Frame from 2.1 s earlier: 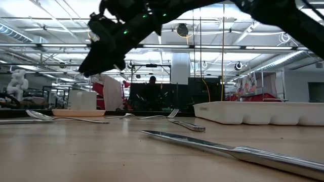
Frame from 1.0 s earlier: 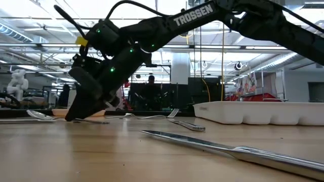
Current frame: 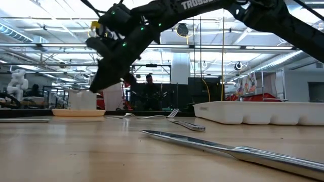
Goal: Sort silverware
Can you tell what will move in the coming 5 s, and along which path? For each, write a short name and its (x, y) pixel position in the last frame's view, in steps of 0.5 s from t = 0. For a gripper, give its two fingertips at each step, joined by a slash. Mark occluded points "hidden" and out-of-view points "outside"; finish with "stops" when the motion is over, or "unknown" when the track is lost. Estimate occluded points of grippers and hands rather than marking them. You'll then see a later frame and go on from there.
silver spoon: (90, 92) (141, 89) (181, 85) (221, 87) (262, 92) hidden hidden hidden hidden hidden hidden
robot's left gripper: outside outside outside outside outside outside outside outside (72, 23)/(71, 17) (38, 66)/(36, 62) (27, 99)/(22, 97)
robot's right gripper: (93, 89)/(93, 89) (141, 90)/(141, 90) (165, 85)/(165, 85) (226, 85)/(226, 85) (262, 90)/(262, 90) (278, 105)/(278, 105) (279, 114)/(281, 115) (271, 109)/(283, 111) (261, 87)/(273, 89) stops

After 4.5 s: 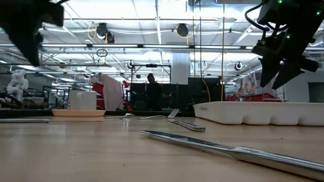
silver table knife: (45, 121) (45, 121) (45, 121) (45, 121) (45, 121) (45, 121) (48, 121) (86, 121) (93, 121) stops
robot's left gripper: (38, 66)/(36, 62) (27, 99)/(22, 97) (24, 104)/(20, 101) (17, 112)/(17, 110) (42, 113)/(42, 113) (23, 132)/(14, 135) (33, 126)/(31, 126) (85, 114)/(85, 114) (98, 102)/(98, 102) (100, 103)/(99, 101) (100, 122)/(98, 123)
robot's right gripper: (262, 87)/(273, 89) (261, 86)/(272, 88) (258, 85)/(269, 88) (257, 85)/(268, 87) (258, 85)/(268, 87) (258, 85)/(268, 87) (257, 85)/(267, 87) (256, 84)/(266, 87) (240, 78)/(247, 82) (228, 84)/(234, 88) (229, 84)/(235, 88)

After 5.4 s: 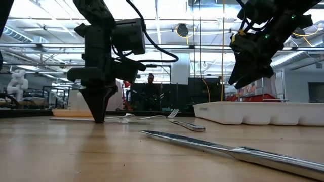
silver table knife: (99, 121) (102, 121) (118, 122) (133, 122) (133, 122) (133, 122) (133, 122) (136, 122) (125, 99) (153, 81) (169, 67)
silver table knife: (187, 125) (187, 125) (194, 125) (201, 125) stops
robot's left gripper: (95, 136)/(94, 136) (109, 125)/(109, 125) (141, 101)/(141, 101) (124, 38)/(124, 37) outside outside outside outside stops
robot's right gripper: (229, 84)/(235, 89) (228, 84)/(235, 88) (225, 81)/(232, 86) (198, 79)/(202, 84) (141, 86)/(144, 87) (120, 106)/(122, 105) (135, 134)/(137, 132) (139, 131)/(139, 131) (122, 98)/(122, 98) (155, 79)/(155, 79) (181, 69)/(181, 69)

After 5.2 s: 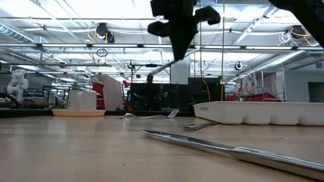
silver table knife: (174, 62) (180, 43) (184, 16) (241, 49) (234, 69) (226, 88) (221, 97) (218, 100) (215, 102) hidden hidden
robot's left gripper: outside outside outside outside outside outside outside outside outside (103, 10)/(104, 9) (118, 39)/(119, 38)
robot's right gripper: (182, 60)/(182, 60) (184, 43)/(184, 43) (192, 16)/(192, 16) (245, 44)/(245, 44) (237, 72)/(237, 72) (224, 82)/(224, 82) (217, 97)/(217, 97) (217, 106)/(217, 106) (217, 106)/(215, 106) (222, 106)/(212, 105) (211, 79)/(203, 78)

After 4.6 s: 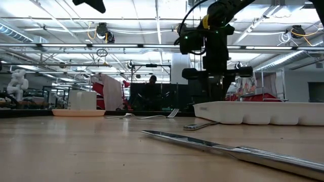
silver fork: (121, 116) (121, 116) (121, 116) (121, 116) (121, 116) (121, 116) (121, 116) (121, 116) (121, 116) (127, 110) (144, 95)
robot's left gripper: (104, 12)/(105, 11) (122, 44)/(123, 43) (134, 90)/(135, 89) (136, 96)/(138, 95) (132, 97)/(138, 95) (122, 102)/(132, 101) (121, 116)/(130, 115) (122, 120)/(127, 120) (126, 120)/(126, 120) (127, 118)/(127, 118) (144, 97)/(144, 97)
robot's right gripper: (221, 105)/(211, 104) (211, 74)/(204, 74) (227, 38)/(223, 40) (232, 26)/(228, 29) (229, 31)/(226, 35) (228, 31)/(225, 35) (226, 29)/(224, 34) (225, 29)/(224, 34) (225, 29)/(224, 34) (227, 30)/(226, 35) (231, 32)/(230, 37)

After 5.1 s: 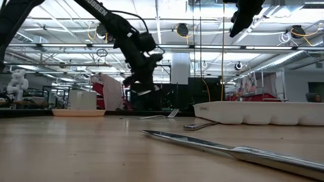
silver fork: (149, 90) (167, 77) (185, 63) (201, 46) (210, 25) (212, 20) (220, 40) (234, 72) (242, 88) (232, 90) hidden
robot's left gripper: (153, 90)/(153, 90) (185, 66)/(186, 66) (194, 60)/(194, 60) (204, 45)/(204, 45) (209, 15)/(209, 15) (210, 20)/(210, 20) (208, 26)/(208, 25) (191, 55)/(194, 50) (171, 68)/(175, 64) (145, 66)/(148, 63) (124, 59)/(125, 58)
robot's right gripper: (233, 33)/(231, 37) (248, 41)/(247, 44) (213, 38)/(216, 42) (201, 42)/(204, 51) (209, 19)/(209, 29) (208, 15)/(207, 27) (202, 25)/(202, 25) (224, 59)/(224, 59) (232, 81)/(232, 81) (225, 84)/(225, 84) (223, 83)/(223, 83)

